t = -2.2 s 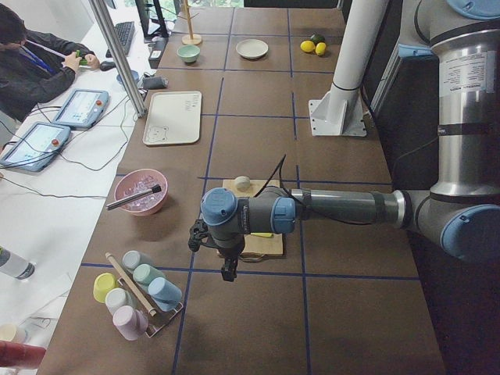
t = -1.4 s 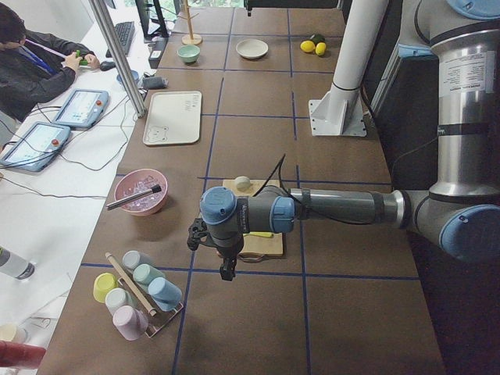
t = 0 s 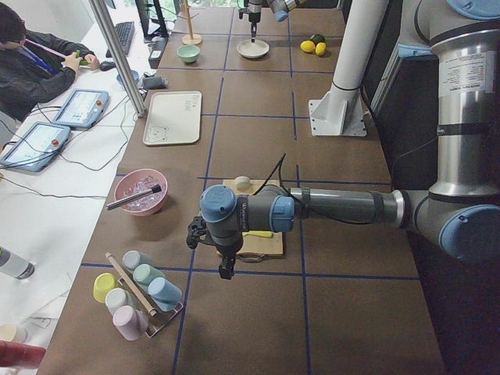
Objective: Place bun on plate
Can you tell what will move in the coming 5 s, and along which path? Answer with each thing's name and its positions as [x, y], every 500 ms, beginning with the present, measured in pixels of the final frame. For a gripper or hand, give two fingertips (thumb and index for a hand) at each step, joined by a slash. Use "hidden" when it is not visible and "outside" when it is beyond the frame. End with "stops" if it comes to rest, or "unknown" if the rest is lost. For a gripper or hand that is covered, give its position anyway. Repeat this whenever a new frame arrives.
cream round plate: [253, 49] [253, 50] [244, 57] [241, 74] [241, 93] [241, 112] [241, 117] stops
robot's left gripper: [231, 274]/[238, 247] [231, 275]/[238, 247] [231, 275]/[238, 247] [231, 275]/[238, 247] [231, 275]/[238, 247] [231, 275]/[238, 248] [231, 275]/[238, 247] [231, 274]/[238, 247] [229, 272]/[237, 245] [218, 262]/[227, 236] [196, 240]/[208, 216]
robot's right gripper: [253, 45]/[253, 44] [253, 45]/[253, 44] [246, 48]/[246, 48] [240, 68]/[240, 68] [243, 94]/[244, 94] [248, 105]/[249, 105] [242, 94]/[247, 87] [233, 63]/[235, 53] [238, 27]/[236, 19] [254, 10]/[252, 4] [258, 7]/[256, 1]

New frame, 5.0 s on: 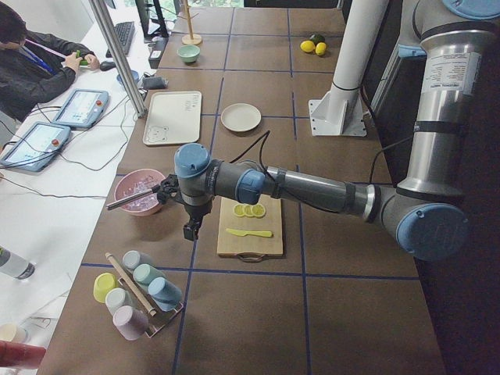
small white bun: hidden hidden hidden [242, 182] [242, 178] [242, 173] [242, 159] [244, 133] [245, 113] [245, 116] [245, 118]
hand on the left: [76, 52]/[81, 58] [76, 52]/[81, 58] [74, 52]/[80, 57] [68, 52]/[74, 56] [53, 49]/[54, 53] [37, 47]/[35, 50] [29, 46]/[24, 47] stops
robot's left gripper: [196, 240]/[208, 216] [210, 214]/[218, 193] [232, 197]/[234, 178] [240, 190]/[240, 173] [240, 188]/[240, 178] [241, 180]/[241, 176] [244, 151]/[243, 147] [248, 119]/[247, 116] [244, 119]/[242, 115] [245, 122]/[240, 112] [241, 130]/[239, 117]

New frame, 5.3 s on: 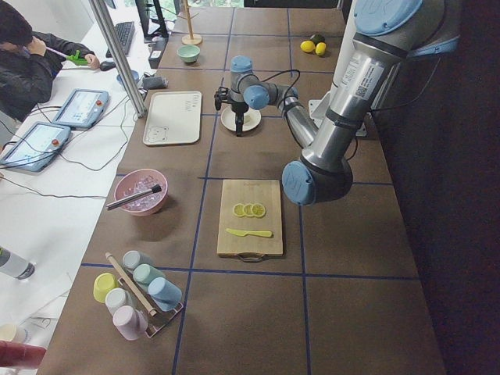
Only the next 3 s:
robot's left gripper: [236, 145]/[239, 131] [220, 194]/[230, 175] [231, 247]/[239, 222] [238, 270]/[242, 242] [237, 274]/[241, 246] stops

